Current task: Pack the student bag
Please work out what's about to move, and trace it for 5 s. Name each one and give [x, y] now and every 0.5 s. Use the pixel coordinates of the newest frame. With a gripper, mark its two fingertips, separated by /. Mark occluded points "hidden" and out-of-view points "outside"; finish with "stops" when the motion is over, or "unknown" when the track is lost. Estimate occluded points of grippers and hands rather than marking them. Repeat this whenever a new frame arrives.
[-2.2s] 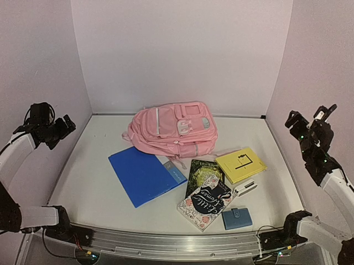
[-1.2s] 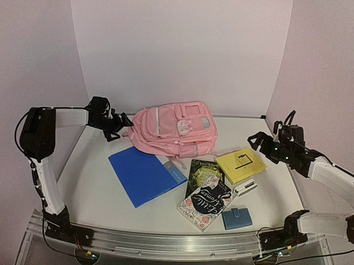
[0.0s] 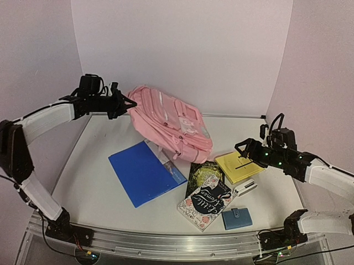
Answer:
pink backpack: [170, 124] [159, 152] [158, 155] [158, 155] [158, 155] [157, 155] [157, 155] [160, 155] [164, 155] [166, 155] [168, 155]
left gripper: [137, 104]/[136, 105] [115, 148]/[102, 161] [114, 158]/[99, 170] [113, 163]/[104, 171] [113, 167]/[109, 171] [111, 168]/[110, 170] [112, 167]/[110, 169] [115, 162]/[111, 166] [119, 154]/[110, 161] [137, 164]/[129, 171] [159, 179]/[154, 186]
right gripper: [235, 146]/[244, 157] [222, 156]/[235, 168] [196, 174]/[208, 184] [181, 182]/[190, 191] [173, 185]/[179, 193] [171, 186]/[174, 191] [164, 189]/[166, 192] [155, 184]/[158, 190] [147, 173]/[153, 183] [174, 164]/[180, 174] [211, 158]/[216, 165]

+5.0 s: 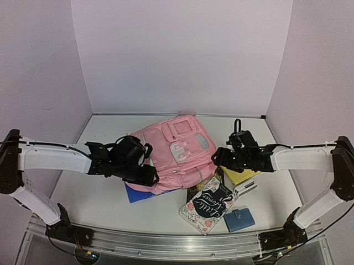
left gripper: [159, 178]/[153, 185] [162, 184]/[157, 191] [162, 186]/[158, 191] [160, 186]/[157, 190] [155, 185]/[152, 187] [143, 176]/[141, 179] [134, 167]/[132, 171] [140, 166]/[139, 168] [142, 166]/[141, 168] [135, 160]/[134, 162] [125, 152]/[125, 154]
right gripper: [211, 157]/[216, 165] [210, 162]/[215, 169] [209, 162]/[215, 170] [209, 164]/[213, 169] [210, 165]/[212, 168] [213, 155]/[216, 161] [210, 146]/[216, 155] [173, 146]/[186, 161] [152, 167]/[164, 180] [156, 168]/[165, 179] [162, 170]/[168, 178]

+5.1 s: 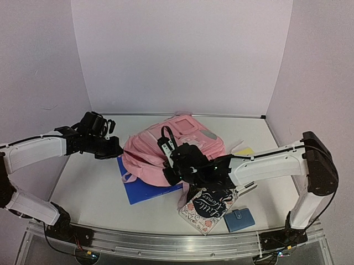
pink backpack: [173, 151] [170, 153] [170, 154] [171, 155] [172, 156] [172, 156] [172, 156] [172, 156] [171, 157] stops
left gripper: [123, 150]/[123, 152] [123, 145]/[122, 146] [124, 145]/[124, 146] [125, 145]/[125, 147] [127, 146]/[126, 148] [128, 144]/[127, 146] [126, 141]/[122, 145] [122, 139]/[110, 148] [122, 148]/[113, 158] [123, 157]/[115, 168] [125, 162]/[119, 170]
right gripper: [164, 170]/[168, 178] [165, 161]/[168, 165] [155, 159]/[158, 163] [145, 158]/[148, 162] [135, 157]/[138, 161] [139, 153]/[142, 157] [143, 150]/[146, 154] [144, 150]/[147, 155] [140, 161]/[143, 166] [137, 171]/[139, 176] [136, 176]/[138, 182]

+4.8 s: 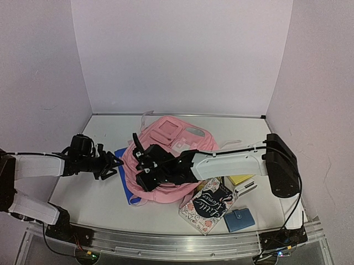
pink backpack: [169, 159] [169, 159] [169, 158] [169, 158] [169, 158] [169, 158] [170, 158] [170, 154] [170, 151] [177, 142] [193, 133]
left gripper: [124, 162]/[117, 172] [126, 161]/[123, 166] [127, 149]/[126, 150] [127, 146]/[126, 148] [127, 145]/[126, 146] [127, 144]/[126, 145] [128, 145]/[126, 148] [134, 154]/[126, 162] [140, 162]/[127, 174] [142, 160]/[140, 162] [151, 147]/[150, 149]
right gripper: [136, 176]/[138, 182] [137, 176]/[139, 182] [137, 171]/[139, 176] [131, 164]/[137, 177] [127, 162]/[134, 176] [126, 165]/[131, 174] [127, 163]/[131, 170] [137, 151]/[140, 156] [147, 138]/[150, 142] [151, 130]/[154, 135] [164, 129]/[167, 134]

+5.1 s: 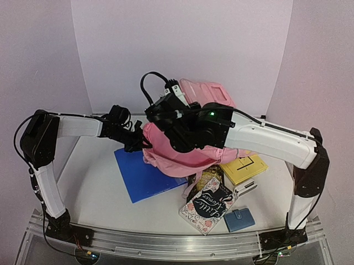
pink backpack: [195, 131] [203, 146] [212, 150] [217, 147] stops
blue clip file folder: [150, 168] [150, 168] [150, 168] [150, 168] [150, 168] [149, 169] [146, 173] [144, 174] [142, 174] [136, 165] [144, 164]
left gripper: [152, 146]/[152, 147] [153, 146]/[144, 152] [143, 151]/[128, 159] [135, 155]/[117, 164] [142, 142]/[125, 147] [147, 142]/[132, 145] [143, 147]/[129, 151] [138, 155]/[124, 162] [134, 163]/[119, 172] [128, 134]/[114, 141] [138, 125]/[136, 128]
right gripper: [165, 129]/[169, 134] [181, 138]/[185, 141] [187, 140]/[191, 146] [178, 147]/[181, 163] [173, 175]/[180, 181] [170, 180]/[177, 185] [168, 180]/[175, 186] [168, 179]/[173, 183] [169, 177]/[172, 181] [160, 159]/[161, 161] [167, 147]/[168, 150]

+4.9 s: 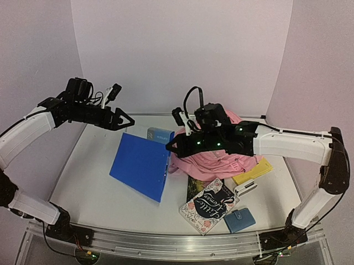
blue clip file folder: [143, 161] [147, 176] [148, 184] [146, 184] [150, 155] [152, 125] [150, 106] [149, 109] [175, 112] [175, 115] [158, 129]
left gripper: [134, 122]/[133, 125] [150, 135]/[148, 139] [157, 151]/[155, 155] [155, 152]/[153, 155] [143, 124]/[142, 126] [130, 98]/[129, 101] [120, 85]/[119, 88] [117, 91]/[117, 93] [126, 102]/[118, 120] [128, 119]/[119, 131] [129, 126]/[128, 129]
right gripper: [165, 146]/[166, 149] [173, 153]/[174, 156] [174, 154]/[176, 157] [171, 141]/[173, 144] [179, 122]/[180, 125] [177, 121]/[181, 129] [162, 134]/[172, 151] [164, 129]/[165, 132] [184, 120]/[184, 123] [194, 117]/[194, 120] [187, 127]/[187, 130]

